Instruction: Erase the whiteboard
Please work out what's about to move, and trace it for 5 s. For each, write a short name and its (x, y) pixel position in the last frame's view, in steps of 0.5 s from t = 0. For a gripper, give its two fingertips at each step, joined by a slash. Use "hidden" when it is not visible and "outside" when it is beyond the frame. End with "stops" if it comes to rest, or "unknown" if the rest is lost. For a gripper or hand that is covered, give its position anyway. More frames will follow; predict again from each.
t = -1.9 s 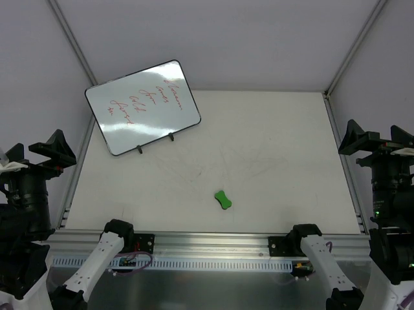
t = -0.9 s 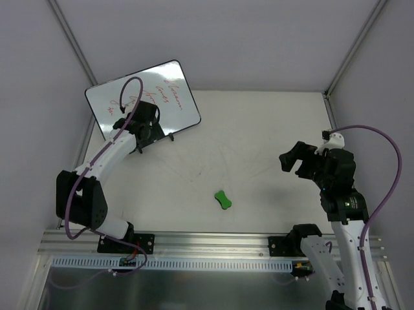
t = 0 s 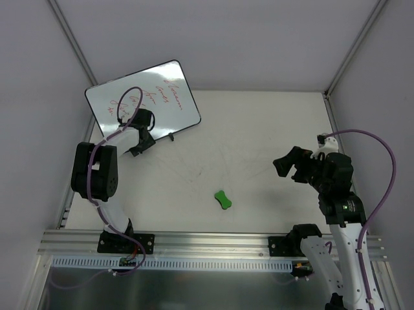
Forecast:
wire easel stand with black feet: (149, 127) (149, 127) (153, 127) (161, 128) stops
robot's left gripper: (137, 152)/(147, 146) (139, 152)/(142, 150) (148, 153)/(150, 152) (166, 154)/(167, 152) (173, 159)/(188, 147) (149, 118)/(171, 109) (97, 118)/(115, 109) (94, 119)/(108, 111) (99, 126)/(110, 119) (105, 119)/(110, 116) (110, 117)/(111, 115)
robot's right gripper: (275, 161)/(295, 165) (273, 164)/(292, 168) (273, 165)/(292, 169) (272, 168)/(291, 171) (272, 170)/(291, 171) (272, 171)/(293, 170) (260, 172)/(276, 167) (250, 179)/(262, 168) (246, 178)/(257, 168) (239, 178)/(248, 167) (235, 177)/(244, 166)

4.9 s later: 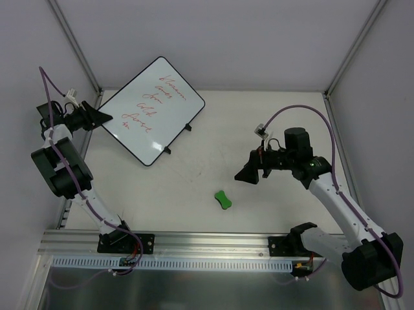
black-framed whiteboard: (151, 110) (149, 106) (148, 101) (163, 92) (191, 121) (199, 133) (205, 138) stops
robot's left gripper: (108, 117)/(111, 115) (112, 113)/(113, 113) (111, 103)/(111, 102) (121, 91)/(121, 91) (157, 114)/(158, 114) (163, 129)/(164, 129) (171, 145)/(171, 145) stops
robot's right gripper: (235, 177)/(244, 167) (234, 177)/(243, 166) (234, 175)/(243, 164) (235, 173)/(246, 162) (222, 182)/(237, 170) (216, 188)/(231, 176) (219, 196)/(232, 187) (219, 200)/(229, 192) (219, 202)/(229, 194) (222, 194)/(233, 186) (223, 198)/(232, 191)

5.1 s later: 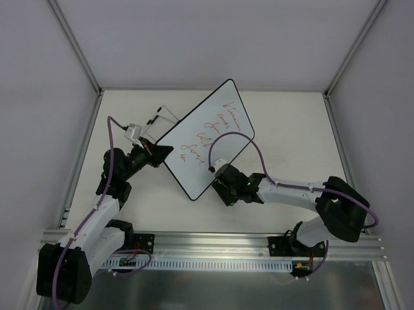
black-framed whiteboard: (207, 139) (207, 139) (207, 139) (208, 139) (206, 139) (204, 136) (202, 135) (201, 134) (201, 133) (205, 137) (204, 136)
green bone-shaped eraser: (227, 198) (228, 197) (217, 179) (189, 149) (193, 151) (202, 156) (187, 151) (184, 158) (188, 152) (187, 129) (213, 153)
robot's right gripper: (224, 198)/(232, 191) (225, 197)/(230, 192) (220, 188)/(225, 184) (186, 142)/(191, 138) (186, 146)/(192, 144) (209, 160)/(215, 160) (175, 147)/(180, 145) (183, 158)/(188, 156) (192, 160)/(198, 159) (185, 126)/(190, 125) (217, 158)/(222, 159)

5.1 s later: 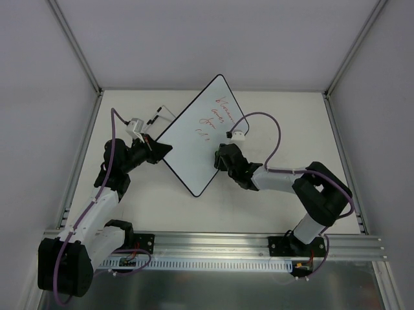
black-framed whiteboard: (204, 136) (206, 137) (206, 137) (206, 137) (209, 141) (209, 141) (209, 142) (211, 143) stops
green bone-shaped eraser: (219, 160) (193, 120) (209, 132) (213, 129) (204, 116) (231, 136) (222, 119) (220, 114) (240, 135) (223, 108) (245, 132)
robot's left gripper: (171, 147)/(172, 147) (172, 148)/(172, 148) (172, 149)/(173, 149) (172, 148)/(173, 148) (175, 151)/(175, 151) (175, 152)/(175, 152) stops
robot's right gripper: (217, 158)/(222, 158) (189, 117)/(195, 117) (220, 140)/(225, 142) (218, 136)/(223, 137) (197, 108)/(202, 109) (231, 135)/(236, 137) (219, 114)/(224, 116) (221, 113)/(225, 115) (240, 134)/(245, 136) (221, 102)/(226, 104) (242, 125)/(246, 128)

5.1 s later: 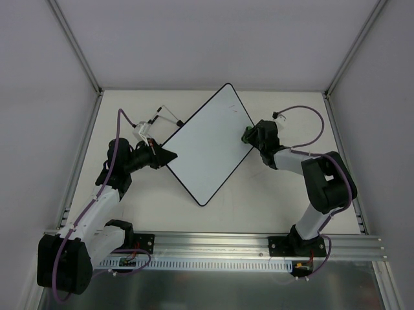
black-framed whiteboard: (212, 144) (211, 143) (211, 143) (211, 143) (213, 147) (216, 151) (212, 141) (203, 127) (190, 108) (181, 95) (165, 80)
green bone-shaped eraser: (248, 135) (240, 122) (225, 98) (244, 120) (264, 139) (285, 159) (287, 163) (289, 167) (289, 167) (289, 167) hidden
robot's left gripper: (176, 155)/(176, 155) (176, 154)/(176, 155) (176, 155)/(176, 155) (176, 155)/(177, 155) (179, 158)/(179, 158) (178, 159)/(179, 159) (178, 153)/(178, 154) (171, 127)/(172, 127) (155, 102)/(156, 102) (150, 80)/(151, 80) (133, 72)/(133, 72)
robot's right gripper: (246, 132)/(250, 135) (240, 119)/(244, 122) (225, 96)/(229, 98) (250, 124)/(253, 127) (265, 140)/(269, 143) (290, 155)/(294, 159) (281, 159)/(297, 171) (281, 154)/(300, 165) (279, 160)/(298, 169) (277, 163)/(296, 172) (275, 164)/(294, 173)

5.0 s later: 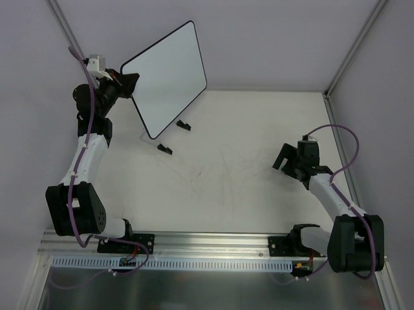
black-framed whiteboard: (166, 79) (158, 98) (157, 102) (157, 106) (158, 107) (158, 106) (157, 107) (156, 109) (155, 110) (154, 111) (154, 113)
robot's left gripper: (135, 71)/(136, 71) (129, 87)/(130, 87) (128, 92)/(128, 92) (129, 102)/(129, 102) (129, 106)/(130, 106) (130, 110)/(130, 110) (130, 114)/(130, 114) (128, 121)/(130, 121) (128, 125)/(130, 125) (128, 128)/(131, 128) (129, 130)/(131, 130)
robot's right gripper: (275, 164)/(295, 173) (274, 165)/(293, 174) (273, 166)/(292, 175) (272, 166)/(290, 175) (270, 166)/(289, 175) (270, 168)/(289, 177) stops

